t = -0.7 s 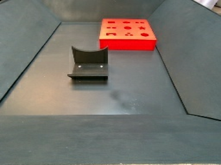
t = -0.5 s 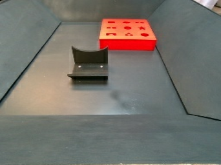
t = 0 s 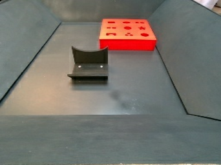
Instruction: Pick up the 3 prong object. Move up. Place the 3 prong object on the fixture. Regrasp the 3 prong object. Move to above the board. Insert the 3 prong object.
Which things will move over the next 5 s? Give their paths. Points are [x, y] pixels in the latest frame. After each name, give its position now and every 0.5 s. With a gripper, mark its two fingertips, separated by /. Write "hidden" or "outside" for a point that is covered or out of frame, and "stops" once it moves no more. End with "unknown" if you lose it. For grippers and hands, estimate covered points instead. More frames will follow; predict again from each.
green three-prong object: hidden hidden hidden [122, 2] [122, 6] [122, 14] [123, 18] [122, 18] [124, 17] [127, 17] [128, 17]
gripper: outside outside outside outside outside [117, 5]/[123, 2] [119, 11]/[124, 7] [119, 12]/[124, 8] [119, 1]/outside [122, 6]/[127, 4] [124, 6]/[129, 4]

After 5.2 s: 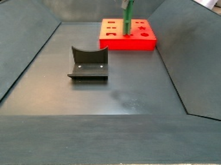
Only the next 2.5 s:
green three-prong object: [128, 17] [131, 17] [132, 18] [133, 21] [130, 21] [125, 25]
red board with shaped holes: [127, 35] [127, 35] [129, 34] [129, 34] [126, 33] [122, 35]
gripper: [124, 7]/[129, 4] [128, 7]/[132, 5] [130, 12]/[134, 9] [131, 15]/[134, 13] [126, 17]/[130, 14] [122, 22]/[126, 19]

